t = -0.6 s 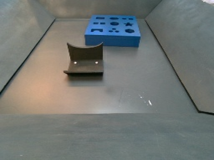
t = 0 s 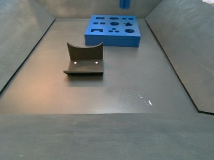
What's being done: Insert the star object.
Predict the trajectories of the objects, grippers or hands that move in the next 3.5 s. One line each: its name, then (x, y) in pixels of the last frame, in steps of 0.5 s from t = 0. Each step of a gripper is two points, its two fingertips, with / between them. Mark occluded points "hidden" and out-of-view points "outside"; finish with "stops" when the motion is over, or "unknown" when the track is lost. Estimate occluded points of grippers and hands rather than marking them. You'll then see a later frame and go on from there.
blue star peg: (125, 2) (126, 6) (127, 11) (129, 13) (129, 13) (129, 14) (129, 17) (128, 19)
robot gripper: outside outside outside (124, 11)/(134, 11) (125, 11)/(135, 11) (125, 12)/(134, 12) (125, 17)/(134, 17) (124, 20)/(133, 19)

